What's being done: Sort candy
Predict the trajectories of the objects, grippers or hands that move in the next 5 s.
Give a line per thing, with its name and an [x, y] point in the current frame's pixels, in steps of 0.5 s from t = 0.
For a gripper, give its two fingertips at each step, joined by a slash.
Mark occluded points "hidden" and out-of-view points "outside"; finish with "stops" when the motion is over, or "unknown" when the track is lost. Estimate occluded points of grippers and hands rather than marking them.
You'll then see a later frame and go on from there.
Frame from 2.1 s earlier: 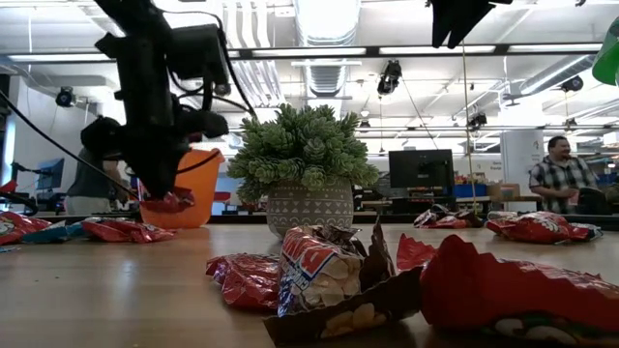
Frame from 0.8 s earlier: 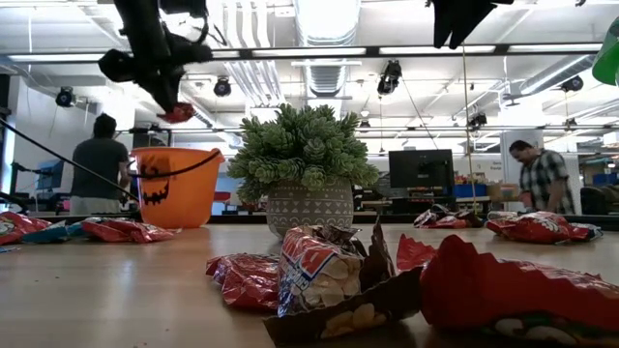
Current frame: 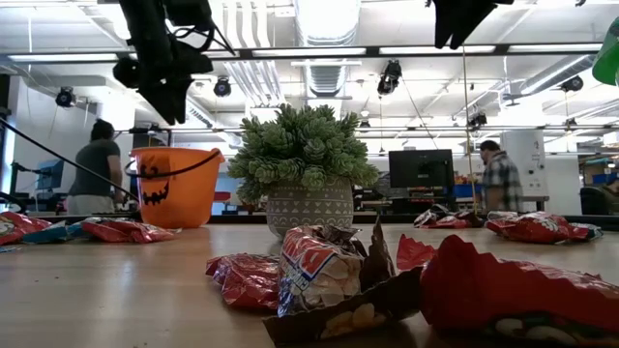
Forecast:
robot's left gripper: [173, 123]/[181, 122] [174, 123]/[182, 122] [184, 120]/[192, 119] [185, 118]/[192, 117] [183, 110]/[189, 109] [183, 107]/[188, 107] [184, 108]/[189, 106] [178, 110]/[183, 109] stops
robot's right gripper: [441, 50]/[453, 51] [444, 51]/[460, 54] [454, 90]/[473, 89] [453, 144]/[472, 142] [452, 182]/[471, 181] [455, 195]/[474, 196] [450, 216]/[468, 215] [437, 205]/[452, 205] [444, 209]/[464, 208] [447, 212]/[466, 211] [449, 217]/[469, 217]

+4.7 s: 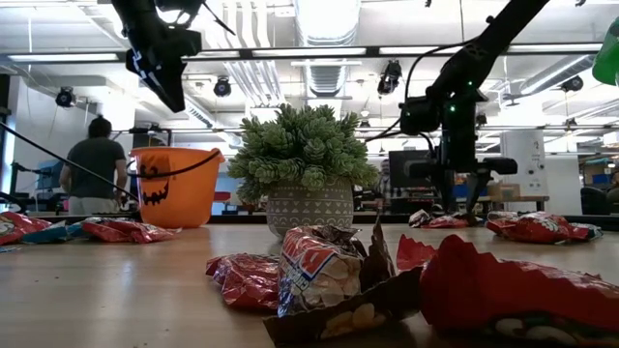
robot's right gripper: [450, 214]/[469, 214] [454, 221]/[473, 221] [459, 222]/[467, 222] [451, 222]/[465, 223] [447, 221]/[466, 222] [443, 218]/[462, 219] [443, 218]/[460, 219] [449, 221]/[460, 221] [456, 223]/[456, 223] stops

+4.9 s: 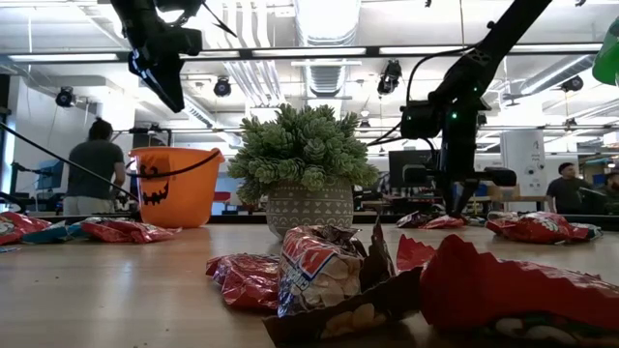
small dark-wrapped candy: [455, 217] [452, 213] [444, 201] [412, 157] [367, 115] [334, 106] [327, 117] [327, 117] hidden hidden hidden
robot's left gripper: [178, 110]/[182, 108] [178, 110]/[182, 108] [178, 110]/[182, 108] [180, 110]/[184, 107] [190, 106]/[193, 103] [203, 59]/[206, 57] [191, 58]/[195, 56] [195, 58]/[200, 57] [201, 58]/[207, 56] [202, 58]/[208, 54] [177, 58]/[180, 47]
robot's right gripper: [453, 221]/[455, 221] [451, 221]/[451, 221] [448, 205]/[449, 205] [407, 149]/[408, 149] [367, 116]/[367, 116] [326, 107]/[326, 107] [319, 123]/[319, 123] [321, 121]/[322, 121] [316, 115]/[321, 121] [316, 109]/[325, 119] [344, 102]/[352, 112]

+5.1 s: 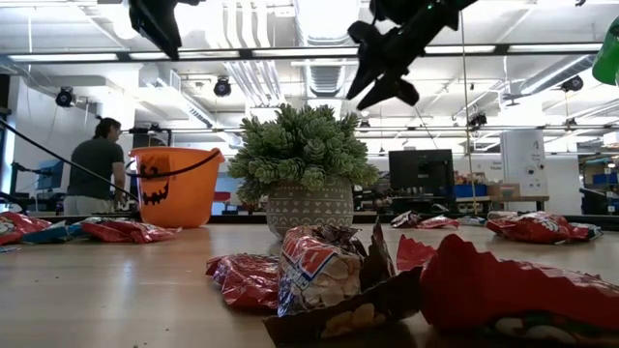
robot's left gripper: [176, 60]/[178, 49] [154, 93]/[148, 82] [144, 133]/[132, 123] [141, 144]/[124, 132] [79, 133]/[51, 111] outside outside outside outside outside outside
robot's right gripper: [351, 99]/[359, 108] [377, 63]/[385, 73] [388, 40]/[396, 52] [392, 45]/[401, 57] [393, 47]/[402, 58] [398, 51]/[407, 62] [413, 60]/[422, 71] stops

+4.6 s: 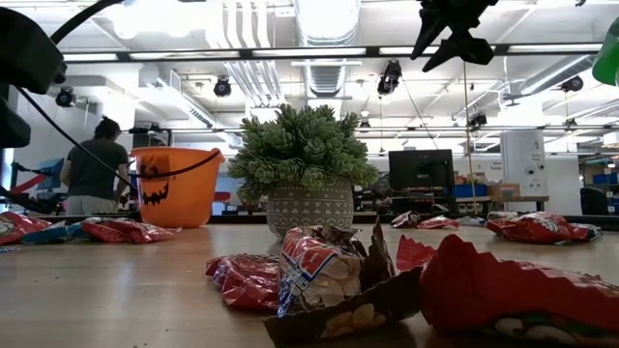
brown candy packet: hidden hidden hidden hidden hidden hidden [184, 55] [253, 46] [269, 60] [274, 69] [279, 78]
robot's left gripper: outside outside outside outside outside [3, 116]/[3, 116] [179, 62]/[179, 62] [255, 40]/[255, 40] [258, 64]/[258, 64] [267, 73]/[267, 73] [271, 78]/[271, 78]
robot's right gripper: [413, 60]/[423, 71] [413, 60]/[423, 71] [413, 60]/[422, 71] [413, 60]/[423, 71] [413, 60]/[423, 71] [416, 58]/[425, 69] [436, 66]/[445, 77] [437, 68]/[444, 78] [415, 61]/[419, 71] [367, 63]/[372, 73] [339, 74]/[347, 85]

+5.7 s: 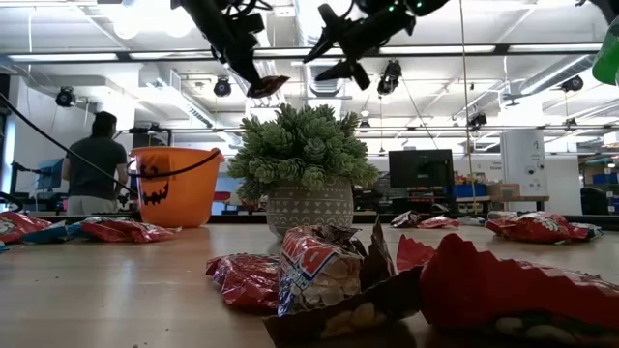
brown candy packet: [267, 86] [266, 79] [270, 75] [276, 72] [280, 68] [283, 64] [283, 63] [285, 67] [303, 86] [317, 99] hidden
robot's left gripper: [260, 84]/[260, 84] [261, 75]/[261, 75] [262, 77]/[262, 77] [269, 72]/[270, 72] [276, 66]/[276, 66] [280, 61]/[280, 61] [280, 59]/[280, 59] [276, 59]/[278, 58] [268, 56]/[272, 55] [268, 66]/[271, 65] [260, 64]/[264, 64]
robot's right gripper: [303, 67]/[313, 82] [309, 84]/[318, 97] [312, 77]/[319, 91] [294, 56]/[300, 73] [290, 54]/[296, 70] [288, 52]/[292, 65] [289, 57]/[290, 58] [291, 60]/[291, 62] [310, 85]/[311, 86] [324, 103]/[325, 104] [323, 114]/[325, 117]

